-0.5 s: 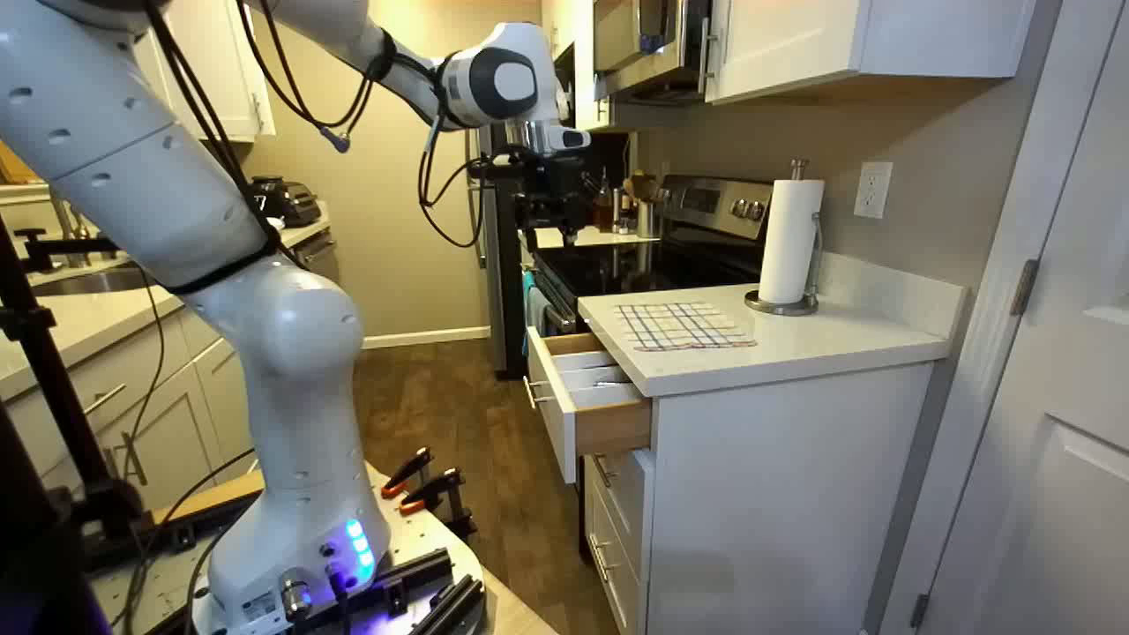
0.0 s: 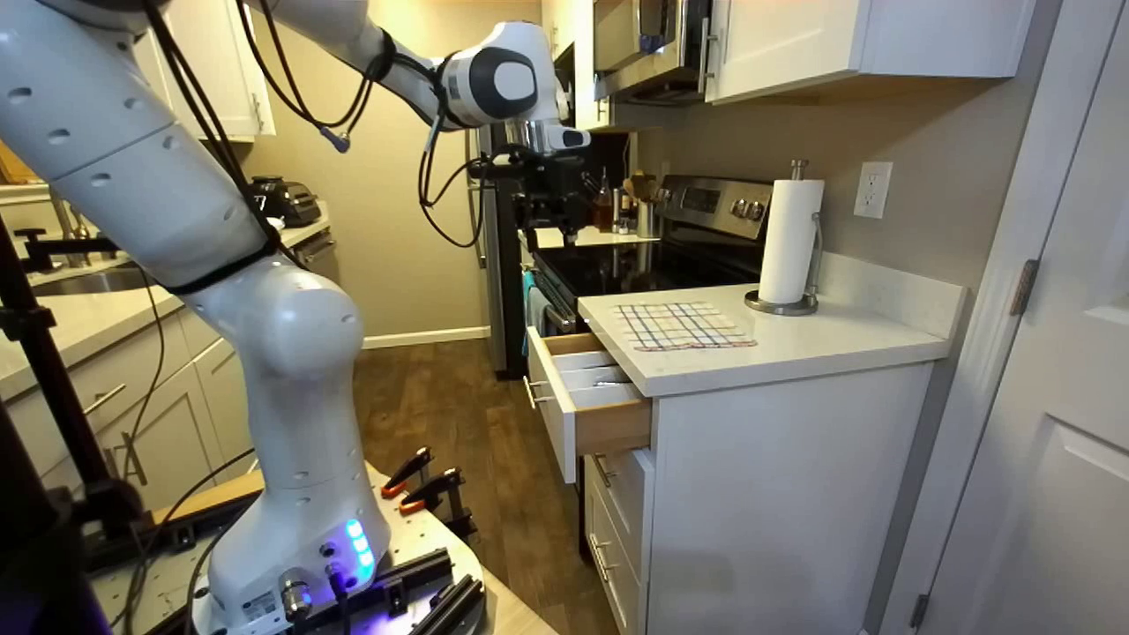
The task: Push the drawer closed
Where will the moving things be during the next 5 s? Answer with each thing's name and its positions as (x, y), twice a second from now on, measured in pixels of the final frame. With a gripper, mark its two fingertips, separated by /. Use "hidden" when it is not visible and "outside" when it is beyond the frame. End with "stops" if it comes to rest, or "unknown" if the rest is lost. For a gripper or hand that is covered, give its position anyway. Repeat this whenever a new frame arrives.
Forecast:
gripper: (570, 256)/(536, 253) (570, 256)/(536, 253) (570, 257)/(536, 254) (547, 273)/(512, 272) (533, 284)/(496, 284) (533, 296)/(496, 297) (530, 316)/(492, 317) (517, 340)/(480, 341) (529, 351)/(492, 353) (531, 352)/(493, 355) (519, 348)/(482, 349)

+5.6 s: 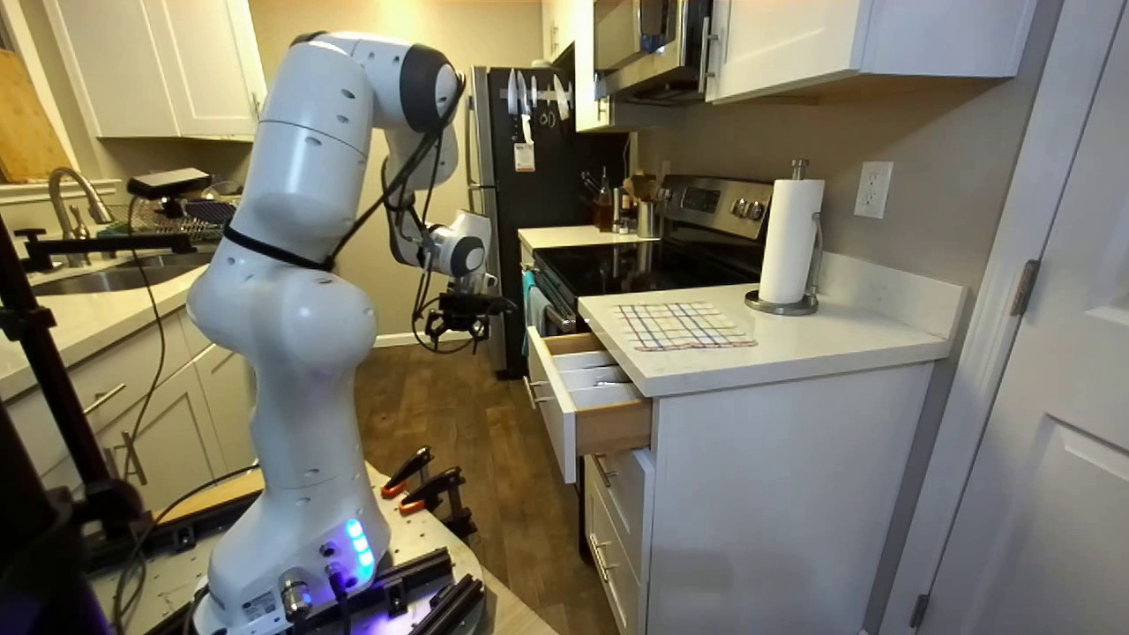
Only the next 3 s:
white drawer with metal handle: (587, 397) (587, 397) (587, 397) (600, 394) (612, 391) stops
gripper: (473, 353)/(437, 351) (499, 363)/(465, 367) (520, 363)/(485, 367) (542, 360)/(507, 362) (566, 337)/(532, 342) (540, 327)/(505, 327) (493, 328)/(460, 321)

